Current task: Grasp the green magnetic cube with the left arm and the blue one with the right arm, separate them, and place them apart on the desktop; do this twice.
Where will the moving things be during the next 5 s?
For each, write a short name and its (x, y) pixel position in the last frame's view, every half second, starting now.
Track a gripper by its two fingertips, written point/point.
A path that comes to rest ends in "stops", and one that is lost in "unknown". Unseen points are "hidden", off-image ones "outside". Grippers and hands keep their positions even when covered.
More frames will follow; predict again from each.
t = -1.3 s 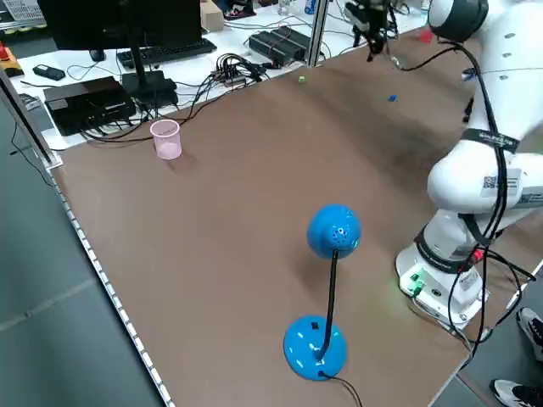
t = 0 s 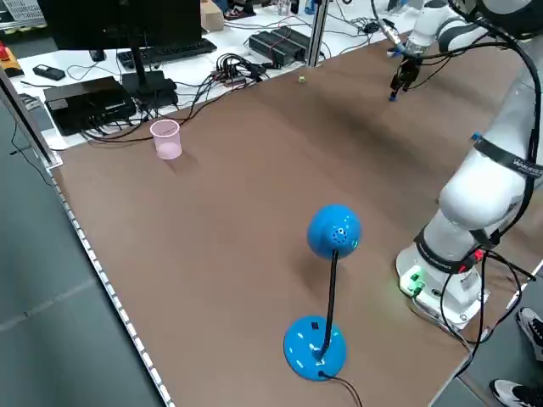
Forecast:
small blue cube: (392, 98) (392, 98) (390, 94) (381, 79) (368, 69) stops
left gripper: outside outside (315, 16)/(335, 8) (309, 16)/(331, 9) (308, 18)/(330, 11) (307, 19)/(329, 13) (306, 20)/(328, 13) (305, 21)/(327, 14) (302, 21)/(325, 14) stops
right gripper: (393, 97)/(405, 90) (392, 98)/(399, 93) (389, 95)/(392, 92) (380, 80)/(383, 77) (367, 70)/(370, 67) outside outside outside outside outside outside

